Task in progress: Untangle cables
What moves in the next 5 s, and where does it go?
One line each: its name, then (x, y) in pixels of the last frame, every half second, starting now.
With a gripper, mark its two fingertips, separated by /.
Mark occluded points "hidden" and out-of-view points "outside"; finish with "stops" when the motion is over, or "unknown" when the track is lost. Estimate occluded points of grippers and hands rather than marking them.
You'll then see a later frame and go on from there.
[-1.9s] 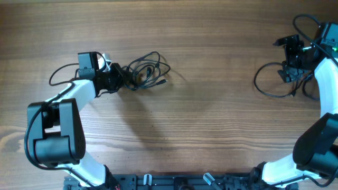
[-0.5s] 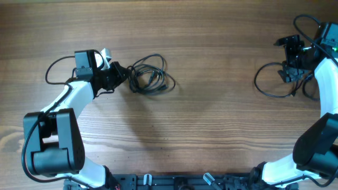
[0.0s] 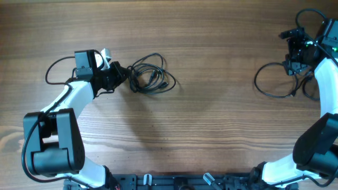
tangled black cable bundle: (149, 77) (149, 77) (150, 77) (151, 77) (152, 77) (153, 77) (154, 77) (161, 77) stops
robot's left gripper: (131, 72)/(131, 72) (131, 72)/(131, 72) (131, 72)/(131, 72) (142, 73)/(142, 73) (143, 73)/(143, 73) (138, 74)/(138, 74) (134, 75)/(135, 74) (125, 79)/(142, 69) stops
robot's right gripper: (280, 36)/(284, 62) (228, 54)/(242, 73) (179, 64)/(200, 73) (159, 68)/(181, 71) (146, 87)/(158, 87) (170, 83)/(170, 83) (177, 80)/(179, 81) (166, 74)/(186, 79) (166, 74)/(186, 79) stops

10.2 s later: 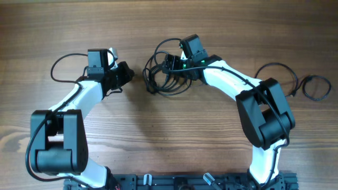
robot's left gripper: (133, 72)/(133, 72) (137, 72)/(137, 72) (138, 73)/(145, 70) (136, 76)/(146, 70) (136, 73)/(138, 71) (137, 73)/(144, 67) (139, 72)/(139, 72) (145, 71)/(145, 71) (143, 72)/(143, 72) stops
robot's right gripper: (162, 66)/(181, 71) (162, 70)/(171, 71) (168, 76)/(173, 76) (169, 73)/(172, 73) (157, 77)/(165, 77) (149, 84)/(155, 86) (142, 84)/(148, 86) (141, 84)/(147, 86) (146, 82)/(149, 84) (146, 80)/(152, 85) (147, 77)/(151, 81)

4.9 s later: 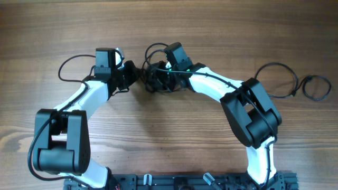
tangled black cable bundle: (161, 75) (158, 72) (152, 67) (153, 64) (131, 65) (132, 62) (136, 60) (137, 60) (137, 60) (136, 58) (138, 55)
robot's left gripper: (141, 72)/(141, 72) (141, 73)/(141, 73) (133, 76)/(133, 75) (135, 73)/(135, 73) (97, 84)/(98, 84) (109, 82)/(115, 72) (121, 80)/(133, 70) (130, 59)/(135, 57) (132, 68)/(137, 66) (136, 71)/(136, 71) (129, 61)/(129, 61)
robot's right gripper: (147, 77)/(150, 81) (148, 79)/(148, 79) (146, 73)/(146, 73) (157, 67)/(157, 67) (201, 60)/(202, 60) (169, 80)/(174, 81) (169, 80)/(177, 81) (173, 79)/(181, 80) (174, 79)/(182, 80) (174, 79)/(182, 80) (174, 77)/(179, 78)

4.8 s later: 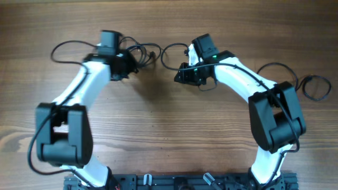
tangled black cable bundle: (136, 55) (141, 54) (146, 53) (148, 54) (148, 55) (148, 57) (148, 53) (152, 65) (143, 69) (153, 65) (152, 67)
robot's left gripper: (133, 65)/(133, 65) (139, 58)/(139, 58) (141, 52)/(141, 52) (143, 53)/(143, 52) (143, 54)/(143, 54) (143, 56)/(143, 56) (142, 64)/(142, 64) (141, 75)/(141, 75) (123, 78)/(123, 78) (143, 70)/(143, 70) (147, 71)/(147, 71)
robot's right gripper: (175, 79)/(182, 80) (158, 69)/(162, 72) (151, 56)/(153, 60) (149, 59)/(151, 63) (148, 58)/(150, 61) (149, 56)/(151, 59) (150, 58)/(150, 58) (162, 70)/(162, 70) (192, 67)/(192, 67) (158, 74)/(165, 80) (152, 71)/(155, 74)

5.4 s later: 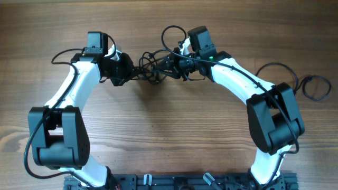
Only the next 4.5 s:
robot's left gripper: (140, 72)/(140, 72) (144, 72)/(144, 71) (146, 71)/(146, 71) (145, 69)/(145, 69) (151, 71)/(151, 71) (149, 72)/(149, 72) stops
robot's right gripper: (156, 67)/(159, 70) (150, 72)/(154, 77) (151, 73)/(155, 77) (152, 78)/(156, 80) (155, 80)/(163, 85) (151, 78)/(170, 89) stops

